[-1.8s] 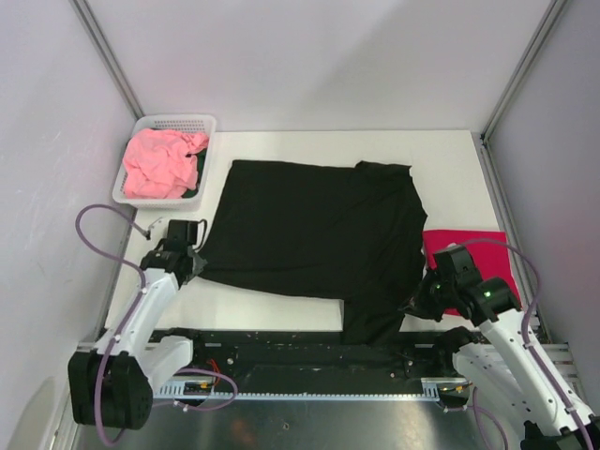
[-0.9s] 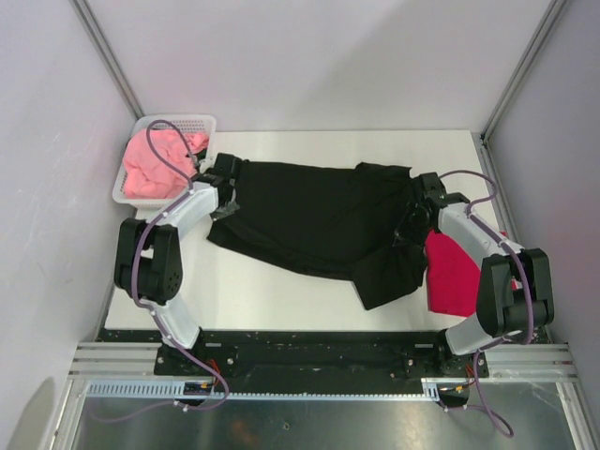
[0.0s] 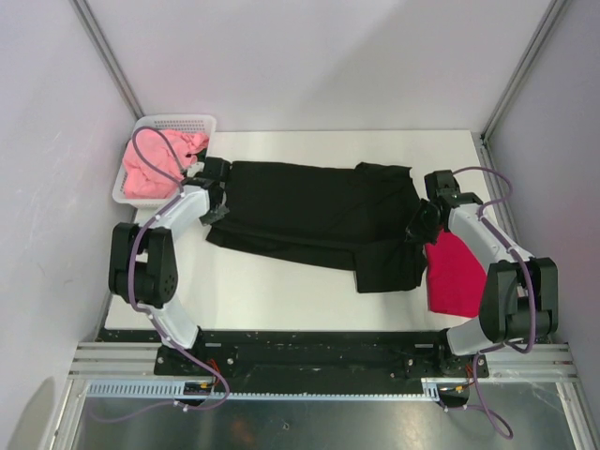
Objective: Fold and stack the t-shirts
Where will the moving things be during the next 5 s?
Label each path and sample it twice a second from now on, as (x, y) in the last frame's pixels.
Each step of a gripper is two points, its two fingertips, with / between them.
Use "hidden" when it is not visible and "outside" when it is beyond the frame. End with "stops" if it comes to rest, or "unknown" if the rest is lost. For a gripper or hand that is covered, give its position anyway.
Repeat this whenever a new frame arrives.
robot's left gripper: (209, 221)/(209, 221) (200, 223)/(217, 215) (205, 235)/(214, 231) (208, 235)/(208, 235) (203, 234)/(208, 232) (207, 232)/(214, 230) (211, 233)/(211, 233) (205, 235)/(205, 235) (200, 240)/(211, 235) (280, 244)/(293, 243) (341, 290)/(354, 293)
robot's right gripper: (408, 241)/(408, 241) (404, 236)/(413, 242) (397, 232)/(407, 237) (376, 239)/(386, 243) (361, 249)/(371, 251) (358, 250)/(367, 252) (355, 252)/(364, 254) (347, 254)/(357, 256) (352, 252)/(363, 253) (415, 272)/(426, 280) (412, 286)/(423, 295)

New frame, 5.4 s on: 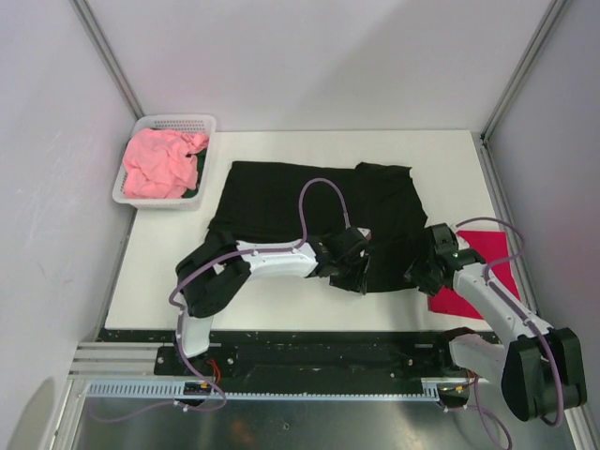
robot's left gripper: (352, 290)/(365, 293) (361, 289)/(361, 289) (362, 256)/(362, 256) (361, 221)/(361, 221) (359, 213)/(359, 213) (335, 205)/(349, 204) (267, 230)/(278, 227) (234, 242)/(243, 238) (241, 219)/(249, 216) (239, 216)/(248, 212) (234, 220)/(243, 216)
robot's right gripper: (408, 280)/(419, 288) (412, 282)/(412, 282) (406, 242)/(406, 242) (399, 216)/(399, 216) (396, 205)/(396, 205) (398, 191)/(407, 197) (374, 217)/(375, 217) (366, 212)/(370, 213) (350, 209)/(355, 210) (311, 245)/(316, 245) (309, 252)/(314, 252)

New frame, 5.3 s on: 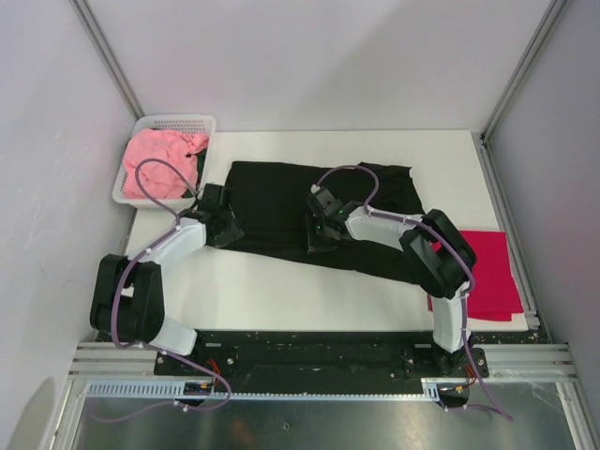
robot's left gripper: (229, 240)/(238, 236) (229, 240)/(238, 235) (234, 221)/(242, 217) (231, 219)/(240, 214) (226, 213)/(242, 206) (212, 239)/(220, 234) (197, 252)/(204, 247) (191, 247)/(204, 238) (195, 242)/(207, 233) (197, 243)/(205, 237) (199, 241)/(203, 238)
robot's right gripper: (309, 251)/(313, 251) (306, 254)/(310, 254) (304, 257)/(308, 257) (303, 259)/(307, 258) (314, 246)/(319, 246) (321, 234)/(326, 235) (325, 234)/(330, 234) (339, 222)/(343, 223) (362, 253)/(367, 254) (391, 273)/(397, 277) (408, 284)/(417, 292)

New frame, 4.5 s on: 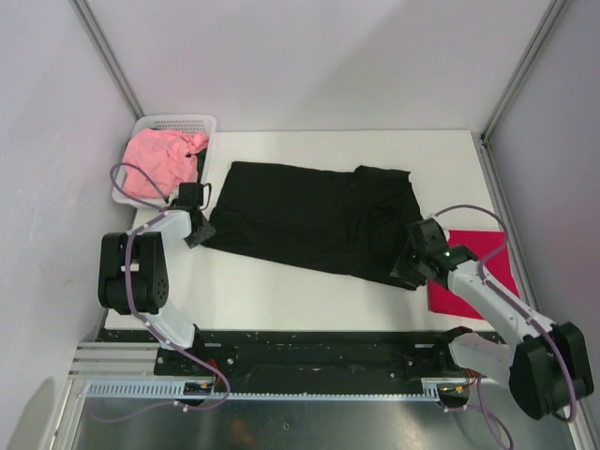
black t-shirt: (322, 220) (322, 220) (322, 220) (321, 221) (321, 221) (315, 230) (306, 248) (304, 257) stops
robot's left gripper: (197, 243)/(205, 237) (199, 241)/(203, 238) (198, 241)/(204, 237) (196, 236)/(206, 230) (202, 241)/(210, 236) (203, 245)/(203, 245) (182, 276)/(182, 276) (168, 282)/(187, 263) (205, 228)/(223, 219) (223, 202)/(240, 195) (208, 205)/(223, 199)
robot's right gripper: (392, 273)/(399, 277) (408, 284)/(418, 292) (407, 282)/(416, 289) (413, 282)/(413, 282) (414, 282)/(414, 282) (413, 281)/(413, 281) (415, 300)/(415, 300) (410, 286)/(422, 296) (383, 221)/(395, 227) (378, 184)/(392, 190) (377, 189)/(391, 194)

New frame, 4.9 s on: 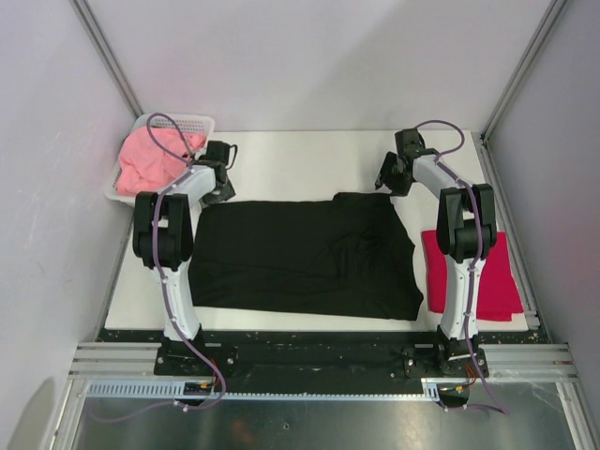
robot's left gripper: (209, 206)/(224, 199) (211, 201)/(223, 195) (213, 201)/(217, 200) (216, 199)/(221, 197) (215, 201)/(221, 199) (214, 201)/(223, 197) (212, 205)/(222, 199) (220, 206)/(220, 206) (216, 200)/(216, 200) (211, 223)/(224, 216) (214, 204)/(222, 199)
robot's right gripper: (378, 189)/(391, 194) (374, 193)/(383, 196) (377, 203)/(377, 203) (361, 226)/(362, 226) (369, 228)/(381, 230) (366, 223)/(377, 225) (372, 226)/(373, 226) (372, 217)/(372, 217) (373, 211)/(373, 211) (384, 261)/(384, 261) (384, 261)/(384, 261)

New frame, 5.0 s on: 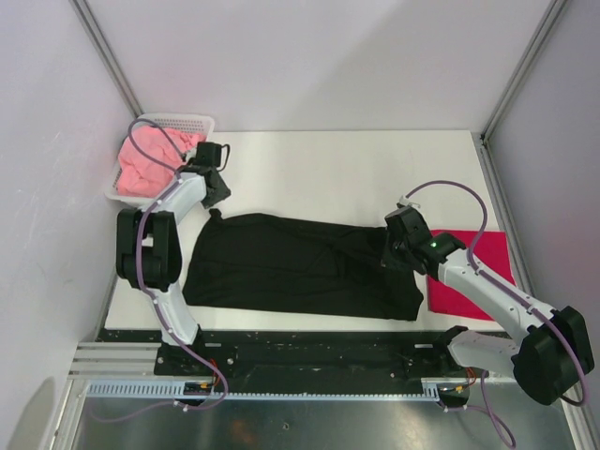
black t-shirt: (302, 267) (302, 267) (302, 267) (302, 264) (303, 259) (304, 254) (305, 254) (304, 256) (304, 259) (303, 264) (303, 269)
robot's left gripper: (214, 204)/(222, 199) (214, 210)/(220, 206) (213, 213)/(215, 212) (212, 213)/(212, 213) (213, 186)/(213, 186) (211, 190)/(211, 190) (210, 195)/(210, 195) (210, 199)/(210, 199) (204, 210)/(204, 210) (201, 228)/(201, 228) (197, 225)/(197, 225)
robot's right gripper: (384, 261)/(384, 261) (384, 261)/(384, 261) (383, 260)/(383, 260) (389, 249)/(389, 249) (388, 177)/(388, 177) (387, 163)/(387, 163) (381, 161)/(381, 161) (381, 160)/(381, 160) (384, 218)/(384, 218) (382, 253)/(382, 253) (393, 253)/(393, 253)

